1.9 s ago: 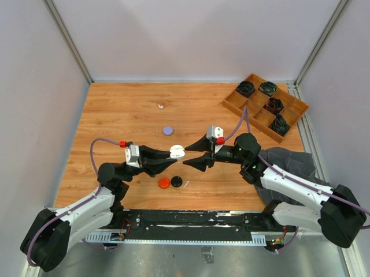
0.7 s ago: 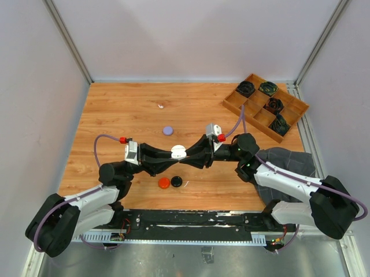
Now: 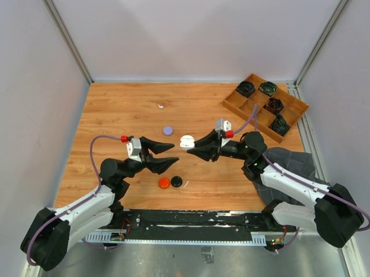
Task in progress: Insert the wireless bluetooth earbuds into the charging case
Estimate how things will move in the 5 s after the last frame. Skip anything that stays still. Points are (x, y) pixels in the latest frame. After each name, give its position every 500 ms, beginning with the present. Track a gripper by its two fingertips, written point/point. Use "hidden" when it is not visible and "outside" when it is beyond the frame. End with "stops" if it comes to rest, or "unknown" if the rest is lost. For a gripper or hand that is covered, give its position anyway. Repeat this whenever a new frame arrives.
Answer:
white charging case: (187, 143) (198, 141) (202, 140) stops
white earbud: (161, 106) (161, 106) hidden hidden hidden hidden hidden hidden (148, 143) (148, 145) hidden
robot's left gripper: (174, 145)/(178, 157) (165, 120)/(177, 125) (159, 109)/(171, 112) (160, 102)/(170, 106) (162, 107)/(169, 110) (160, 108)/(165, 110) (158, 110)/(160, 111) (152, 127)/(155, 127) (148, 143)/(151, 142) (147, 144)/(153, 144) (149, 148)/(154, 148)
robot's right gripper: (188, 149)/(188, 145) (198, 146)/(200, 142) (202, 147)/(204, 143) (202, 147)/(204, 143) (202, 147)/(204, 144) (202, 148)/(204, 144) (202, 148)/(204, 144) (203, 147)/(206, 143) (203, 148)/(205, 145) stops

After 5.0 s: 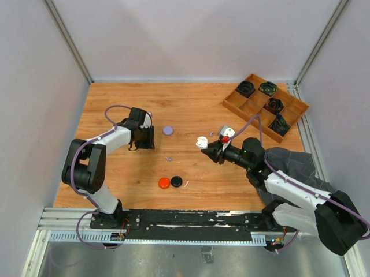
white charging case: (202, 143) (202, 144) (202, 143) (202, 143) (203, 143) (203, 142) (202, 140) (199, 139) (196, 136) stops
white earbud: hidden (150, 144) (150, 144) (150, 144) (150, 145) (150, 148) (157, 142) hidden (186, 138) hidden hidden
robot's left gripper: (148, 148)/(154, 148) (146, 137)/(153, 138) (148, 140)/(155, 140) (146, 143)/(153, 143) (148, 143)/(153, 144) (149, 145)/(152, 145) (156, 138)/(159, 139) (172, 134)/(174, 136) (185, 134)/(186, 136) (195, 136)/(196, 139) (194, 133)/(196, 135)
robot's right gripper: (202, 149)/(204, 146) (202, 151)/(204, 147) (202, 149)/(204, 146) (202, 149)/(205, 146) (203, 150)/(205, 146) (203, 149)/(205, 145) (202, 147)/(204, 143) (199, 146)/(201, 143) (196, 142)/(198, 138) (193, 144)/(195, 140) (193, 143)/(195, 139)

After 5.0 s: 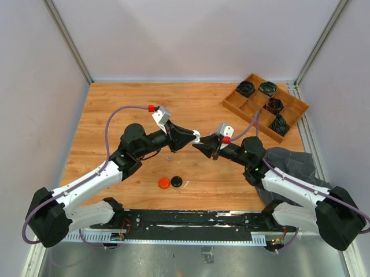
robot's left gripper: (194, 133)/(196, 135) (194, 133)/(196, 135) (194, 132)/(197, 135) (194, 135)/(198, 138) (191, 132)/(198, 136) (192, 135)/(200, 139) (196, 139)/(203, 144) (198, 140)/(206, 145) (181, 128)/(191, 134) (185, 133)/(192, 139) (192, 136)/(196, 142)

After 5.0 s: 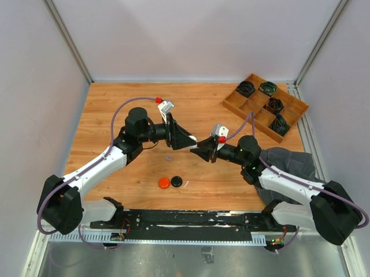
white charging case: (192, 142) (191, 145) (196, 159) (195, 174) (193, 176) stops
robot's left gripper: (192, 136)/(196, 142) (190, 138)/(193, 144) (163, 137)/(176, 139) (150, 152)/(167, 151) (150, 153)/(167, 150) (153, 140)/(172, 139) (157, 129)/(174, 130) (160, 128)/(175, 129) (162, 130)/(172, 131) (162, 133)/(172, 134) (167, 131)/(176, 135)
robot's right gripper: (190, 149)/(192, 145) (191, 151)/(193, 147) (197, 163)/(199, 161) (197, 178)/(199, 177) (192, 181)/(198, 179) (199, 172)/(211, 164) (208, 171)/(222, 160) (209, 169)/(224, 159) (209, 169)/(223, 159) (207, 166)/(222, 155) (199, 147)/(213, 137)

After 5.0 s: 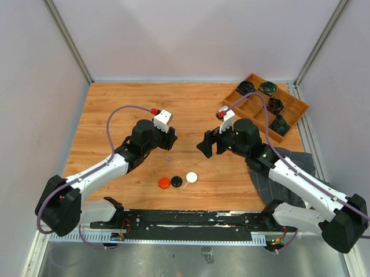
purple charging case: hidden (174, 129) (178, 129) (176, 133) (175, 134) (175, 133) (177, 131) (185, 130) (184, 138) (182, 147) (181, 149)
robot's left gripper: (167, 131)/(176, 136) (170, 128)/(179, 131) (175, 131)/(181, 126) (174, 135)/(177, 127) (174, 136)/(175, 128) (175, 136)/(176, 128) (169, 137)/(173, 127) (161, 129)/(174, 134) (170, 133)/(181, 147) (180, 142)/(184, 155) (183, 151)/(184, 156)
robot's right gripper: (198, 145)/(212, 136) (192, 145)/(205, 137) (186, 145)/(197, 134) (175, 143)/(186, 132) (172, 138)/(182, 129) (172, 135)/(177, 130) (176, 134)/(179, 131) (184, 133)/(187, 130) (186, 143)/(188, 140) (185, 151)/(186, 147) (184, 153)/(184, 149)

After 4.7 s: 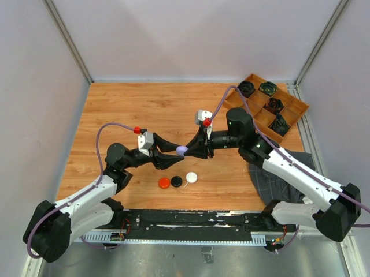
purple charging case: (182, 151) (181, 147) (181, 143) (180, 139) (179, 138) (180, 139) (182, 140) (182, 140) (183, 139) (190, 138) (196, 139)
robot's left gripper: (182, 147)/(184, 157) (183, 151)/(184, 156) (181, 143)/(183, 147) (177, 139)/(181, 143) (177, 135)/(181, 138) (177, 136)/(180, 139) (178, 137)/(181, 140) (178, 137)/(181, 140) (172, 134)/(185, 145) (173, 138)/(185, 153) (179, 146)/(186, 160)
robot's right gripper: (184, 153)/(185, 148) (184, 153)/(184, 149) (186, 152)/(192, 140) (187, 143)/(199, 137) (181, 138)/(193, 138) (178, 134)/(187, 136) (178, 134)/(185, 138) (178, 136)/(182, 138) (180, 136)/(182, 137) (193, 131)/(195, 131) (194, 139)/(195, 136)

